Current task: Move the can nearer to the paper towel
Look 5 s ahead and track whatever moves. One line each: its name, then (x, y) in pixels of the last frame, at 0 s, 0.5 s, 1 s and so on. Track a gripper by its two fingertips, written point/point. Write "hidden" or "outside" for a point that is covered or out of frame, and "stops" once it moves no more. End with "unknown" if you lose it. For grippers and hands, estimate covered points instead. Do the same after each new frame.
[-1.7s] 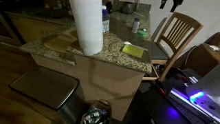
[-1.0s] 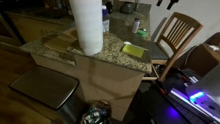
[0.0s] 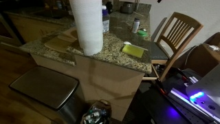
gripper: (158, 2)/outside outside outside (159, 3)/outside outside outside (139, 7)/(129, 3) (140, 9)/(129, 6) (150, 5)/(137, 5) (147, 4)/(134, 3) (144, 5)/(132, 2)

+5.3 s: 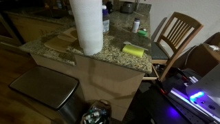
white can with orange label: (136, 25) (136, 25) (136, 25) (136, 25) (136, 25) (133, 25) (131, 24) (130, 20) (128, 17) (128, 19) (127, 20)
gripper: outside outside (147, 14)/(136, 9) (145, 20)/(135, 15) (142, 26)/(133, 21) (137, 27)/(132, 23) (134, 26)/(129, 22) (133, 19)/(127, 17) (130, 19)/(123, 17) (130, 21)/(124, 21) (127, 20)/(121, 20)

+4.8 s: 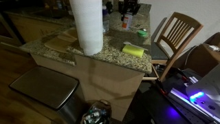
white can with orange label: (128, 20) (126, 20) (124, 22) (121, 24) (119, 29) (122, 47) (120, 44) (119, 35) (119, 33) (120, 33) (119, 35)
gripper: (129, 21)/(123, 21) (127, 21)/(121, 20) (127, 21)/(122, 21) (127, 18)/(123, 19) (117, 27)/(111, 30) (123, 43)/(114, 47) (122, 40)/(113, 42) (122, 32)/(114, 32) (123, 33)/(115, 32) (123, 35)/(115, 33) (123, 36)/(115, 34)

